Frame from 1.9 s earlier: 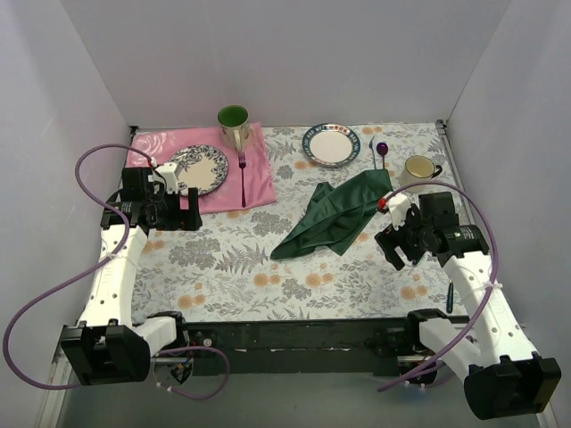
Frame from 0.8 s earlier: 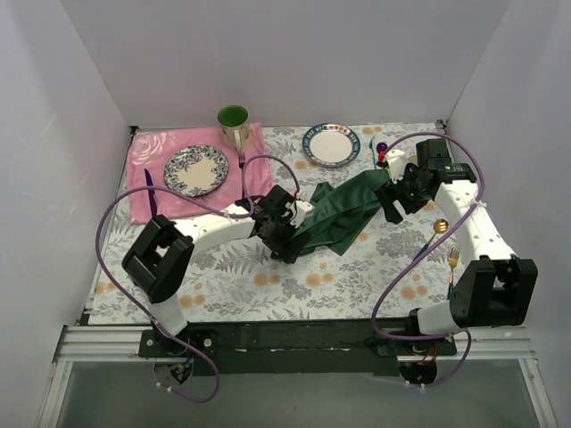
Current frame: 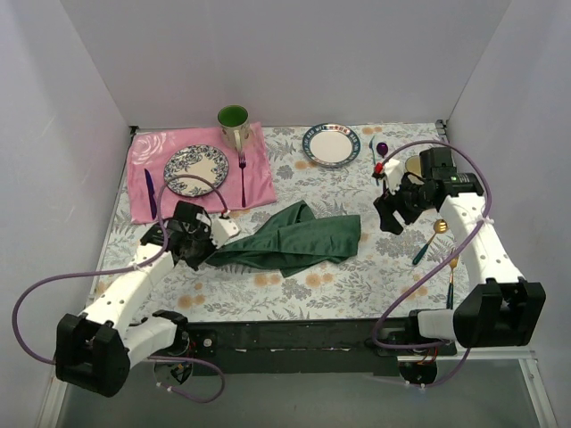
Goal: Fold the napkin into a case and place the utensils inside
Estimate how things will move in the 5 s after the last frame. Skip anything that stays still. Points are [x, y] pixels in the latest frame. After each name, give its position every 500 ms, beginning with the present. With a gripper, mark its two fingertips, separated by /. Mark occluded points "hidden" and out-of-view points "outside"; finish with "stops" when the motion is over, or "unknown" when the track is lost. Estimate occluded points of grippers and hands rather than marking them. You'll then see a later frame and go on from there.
dark green napkin: [290, 242] [287, 243] [285, 243] [285, 243] [285, 243] [285, 243] [285, 243] [287, 238] [286, 234] [275, 202] [278, 182]
robot's left gripper: [203, 257]/[206, 261] [199, 239]/[214, 254] [200, 242]/[219, 255] [198, 247]/[219, 260] [193, 258]/[211, 271] [198, 265]/[205, 269] [199, 264]/[205, 267] [201, 248]/[203, 249] [196, 207]/[198, 208] [186, 156]/[188, 157] [161, 127]/[164, 129]
robot's right gripper: [381, 228]/[395, 210] [360, 263]/[362, 248] [355, 273]/[355, 252] [351, 250]/[351, 250] [345, 234]/[345, 230] [354, 273]/[354, 254] [347, 257]/[347, 251] [351, 236]/[351, 236] [357, 191]/[357, 191] [371, 141]/[371, 141] [405, 99]/[405, 99]

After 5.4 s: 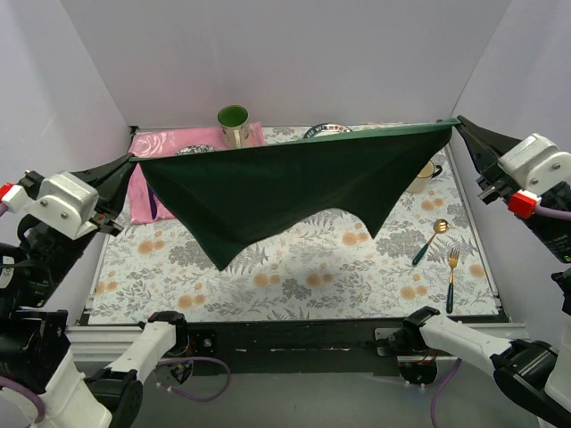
dark green napkin: [290, 183] [275, 224] [273, 251] [292, 249] [292, 250] [290, 249] [281, 249] [284, 249] [288, 259] [289, 273] [288, 277]
robot's left gripper: [132, 148]/[135, 150] [166, 133]/[168, 134] [237, 169]/[239, 170] [268, 173]/[278, 179] [222, 239]/[239, 253] [211, 256]/[219, 262] [202, 216]/[216, 226] [222, 242]/[237, 254] [211, 251]/[226, 258] [212, 245]/[227, 252] [204, 214]/[222, 219]
robot's right gripper: [452, 113]/[452, 113] [367, 148]/[367, 148] [383, 199]/[383, 199] [394, 212]/[394, 212] [398, 231]/[398, 231] [400, 252]/[400, 252] [381, 259]/[383, 254] [346, 216]/[348, 211] [345, 241]/[345, 241] [336, 307]/[336, 307] [350, 208]/[354, 202]

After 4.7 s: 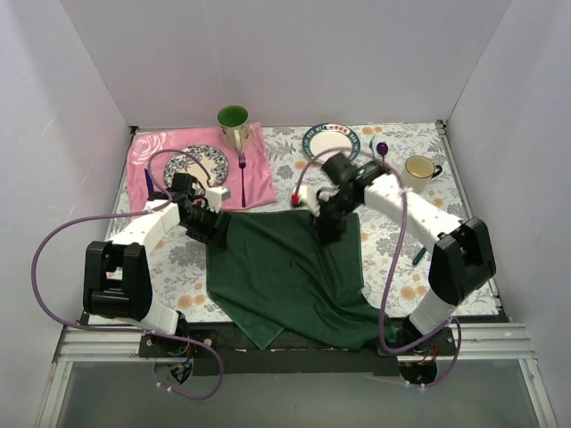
dark green napkin: [288, 277] [288, 277] [288, 277] [288, 276] [288, 276] [288, 276] [289, 274] [289, 274] [288, 253] [287, 206] [285, 159]
robot's left gripper: [210, 240]/[226, 247] [205, 214]/[223, 217] [203, 213]/[221, 216] [197, 212]/[216, 214] [195, 212]/[213, 214] [193, 212]/[211, 214] [195, 217]/[209, 217] [199, 219]/[210, 219] [208, 216]/[213, 216] [207, 196]/[209, 196] [173, 126]/[175, 127]
robot's right gripper: [321, 247]/[321, 239] [356, 213]/[363, 207] [357, 220]/[365, 214] [350, 217]/[358, 211] [348, 208]/[354, 203] [348, 214]/[349, 213] [352, 206]/[352, 206] [352, 205]/[352, 205] [351, 202]/[351, 202] [352, 183]/[352, 183] [391, 116]/[391, 116]

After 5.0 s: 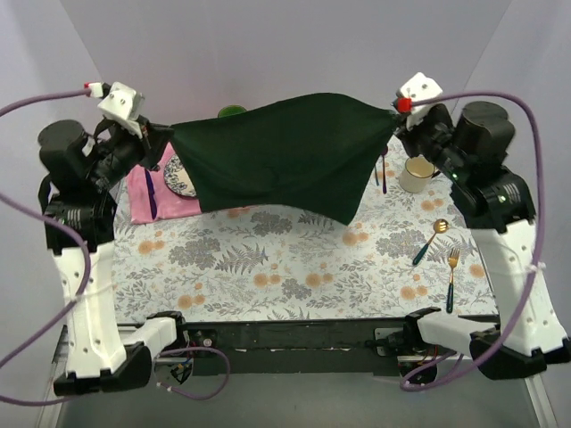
dark green napkin: [285, 156] [285, 194] [282, 233] [286, 249] [288, 247] [289, 260] [288, 268] [288, 271] stops
robot's left gripper: [170, 127]/[173, 128] [128, 139]/[131, 140] [177, 140]/[179, 141] [204, 180]/[206, 180] [208, 181]/[209, 182] [200, 224]/[201, 225] [200, 255]/[201, 257] [199, 270]/[201, 272] [201, 275]/[202, 276] [201, 278]/[202, 280] [198, 279]/[199, 281]
robot's right gripper: [394, 116]/[394, 116] [456, 113]/[456, 113] [384, 133]/[384, 133] [361, 170]/[361, 170] [359, 169]/[359, 169] [371, 207]/[371, 207] [374, 238]/[374, 238] [372, 256]/[372, 256] [372, 262]/[372, 262] stops

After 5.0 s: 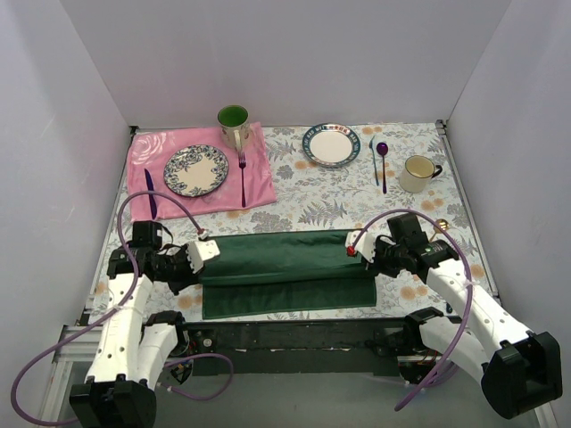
dark green napkin: [288, 274] [289, 274] [291, 274] [291, 274] [292, 246] stops
robot's left gripper: [198, 279]/[199, 281] [194, 275]/[198, 290] [197, 254]/[206, 268] [215, 256]/[219, 263] [219, 239]/[222, 242] [219, 251]/[224, 263] [222, 274]/[226, 288] [224, 271]/[228, 286] [227, 282]/[228, 294] [224, 288]/[224, 290] [219, 280]/[220, 282]
robot's right gripper: [374, 265]/[374, 265] [374, 276]/[379, 253] [368, 271]/[373, 255] [360, 261]/[363, 255] [356, 226]/[359, 222] [372, 238]/[378, 230] [379, 253]/[386, 249] [378, 253]/[381, 251] [379, 252]/[379, 252] [380, 252]/[380, 252] [379, 248]/[379, 248]

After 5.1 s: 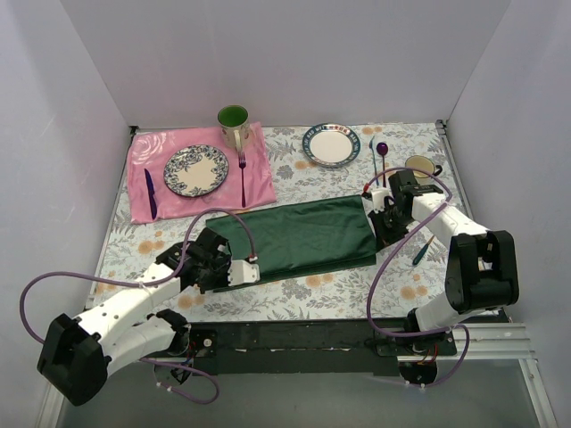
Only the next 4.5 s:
robot's left gripper: [218, 280]/[218, 282] [213, 284]/[213, 285] [213, 278]/[214, 291] [225, 257]/[231, 271] [225, 269]/[231, 280] [225, 281]/[229, 293] [215, 220]/[227, 228] [214, 220]/[226, 226] [212, 221]/[224, 226] [213, 237]/[223, 244]
robot's right gripper: [378, 248]/[378, 248] [374, 255]/[374, 255] [369, 259]/[377, 255] [357, 229]/[363, 225] [354, 246]/[357, 243] [354, 269]/[357, 265] [352, 216]/[359, 207] [351, 216]/[355, 209] [349, 205]/[349, 205] [356, 225]/[356, 225]

